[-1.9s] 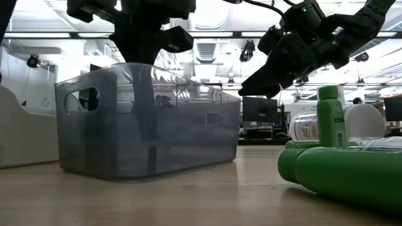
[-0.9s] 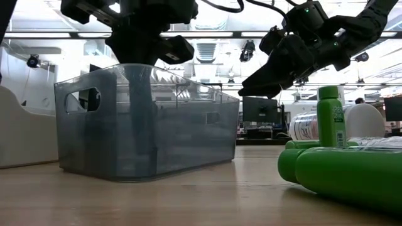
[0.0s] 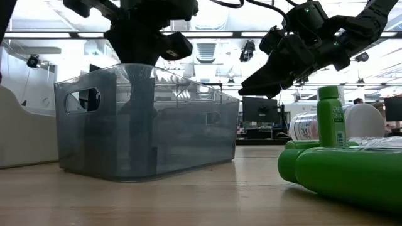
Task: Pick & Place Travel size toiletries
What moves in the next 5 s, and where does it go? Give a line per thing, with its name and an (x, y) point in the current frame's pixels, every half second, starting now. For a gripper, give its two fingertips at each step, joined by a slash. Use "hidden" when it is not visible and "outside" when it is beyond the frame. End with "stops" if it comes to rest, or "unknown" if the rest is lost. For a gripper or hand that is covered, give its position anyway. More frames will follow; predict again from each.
robot's left gripper: (141, 86)/(136, 84) (135, 57)/(130, 54) (133, 35)/(128, 33) (128, 14)/(124, 12) (121, 9)/(117, 6) outside outside stops
robot's right gripper: (242, 85)/(239, 93) (242, 86)/(239, 93) (242, 85)/(239, 93) (241, 85)/(238, 91) (241, 67)/(236, 79) (252, 39)/(242, 56) (325, 39)/(307, 63) (328, 68)/(316, 80) (322, 75)/(309, 87) (326, 78)/(299, 92) (341, 94)/(314, 104)

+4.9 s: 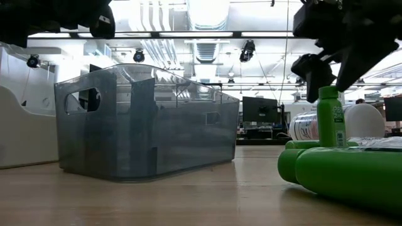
small green bottle: (331, 122) (330, 121) (328, 121) (327, 121) (305, 94) (262, 65) (229, 72) (191, 78) (179, 76) (176, 72) (168, 72)
robot's left gripper: outside outside outside outside outside (129, 3)/outside (144, 27)/(143, 23) (171, 35)/(171, 29) (176, 51)/(178, 48) (180, 55)/(183, 53) (182, 53)/(184, 51)
robot's right gripper: (339, 91)/(312, 101) (348, 115)/(322, 121) (343, 124)/(316, 128) (333, 126)/(322, 127) (318, 96)/(308, 99) (266, 65)/(262, 67) (230, 75)/(229, 76) (193, 84)/(193, 85) (184, 76)/(184, 77) (179, 70)/(179, 71) (179, 70)/(179, 71)

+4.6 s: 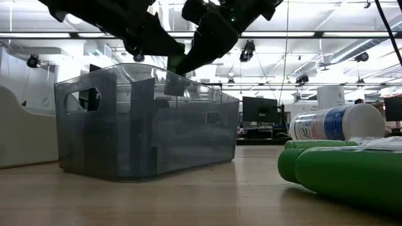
small green bottle: (176, 71) (166, 72) (155, 74) (139, 85) (128, 106) hidden hidden hidden hidden hidden hidden
robot's left gripper: (181, 55)/(184, 52) (182, 53)/(184, 51) (171, 52)/(173, 50) (141, 61)/(144, 59) (140, 83)/(144, 82) (148, 107)/(153, 106) (147, 113)/(152, 113) (145, 117)/(150, 117) (144, 118)/(149, 118) (139, 115)/(147, 116) (145, 89)/(152, 88)
robot's right gripper: (179, 70)/(179, 71) (180, 70)/(179, 71) (202, 84)/(199, 85) (227, 89)/(224, 91) (249, 81)/(246, 86) (262, 91)/(259, 98) (262, 77)/(258, 84) (266, 82)/(261, 90) (263, 77)/(258, 86) (263, 78)/(259, 86) (263, 80)/(260, 91)

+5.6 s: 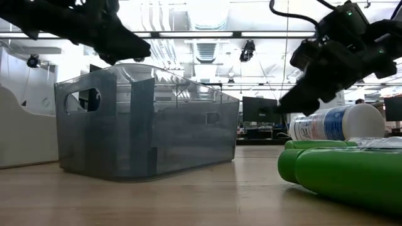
small green bottle: (321, 149) (321, 149) (321, 149) (321, 149) (319, 139) (293, 93) (267, 47) (241, 1) (237, 0) hidden hidden
robot's left gripper: (150, 54)/(150, 47) (146, 47)/(141, 37) (148, 45)/(144, 35) (149, 55)/(145, 47) (150, 59)/(145, 51) (154, 56)/(151, 45) (178, 31)/(175, 21) (223, 22)/(225, 16) (237, 22)/(241, 15) (239, 12)/(242, 3) (241, 1)/outside
robot's right gripper: (279, 103)/(274, 112) (299, 112)/(288, 121) (300, 133)/(287, 135) (307, 165)/(293, 161) (299, 143)/(289, 142) (253, 58)/(242, 62) outside outside outside stops

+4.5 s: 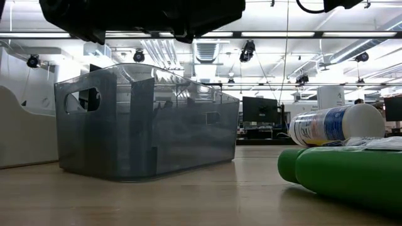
small green bottle: hidden hidden hidden hidden hidden hidden (151, 60) (138, 89) hidden hidden hidden
robot's left gripper: (239, 12)/(242, 3) (241, 1)/outside (241, 9)/(243, 3) (198, 14)/(196, 7) outside (145, 27)/(144, 23) (132, 59)/(134, 58) (120, 85)/(123, 84) (121, 93)/(123, 93) (118, 103)/(120, 104) (118, 109)/(119, 110)
robot's right gripper: outside outside outside outside (240, 4)/(226, 17) (250, 15)/(233, 29) (253, 25)/(239, 35) (253, 26)/(240, 35) (257, 31)/(241, 41) (260, 34)/(242, 45) (261, 36)/(243, 47)

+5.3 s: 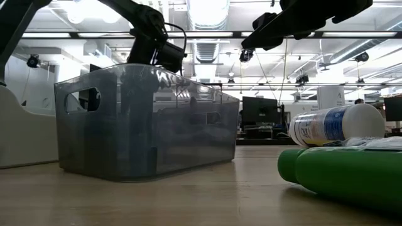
flat dark toiletry packet: (336, 148) (336, 148) (336, 148) (336, 148) (336, 148) (336, 148) (336, 148) (336, 148) (336, 149) (325, 139) (311, 126)
robot's left gripper: (119, 111)/(119, 112) (122, 112)/(123, 113) (122, 111)/(123, 112) (124, 90)/(125, 90) (129, 56)/(131, 55) (136, 42)/(136, 37) (142, 19)/(138, 11) (142, 1)/outside (149, 11)/(143, 2) stops
robot's right gripper: (260, 36)/(244, 46) (259, 37)/(245, 45) (260, 36)/(244, 46) (262, 36)/(244, 46) (266, 41)/(247, 53) (277, 62)/(262, 71) (311, 104)/(298, 107) (332, 139)/(318, 137) (338, 158)/(326, 154) (338, 156)/(336, 155) (319, 135)/(318, 135)

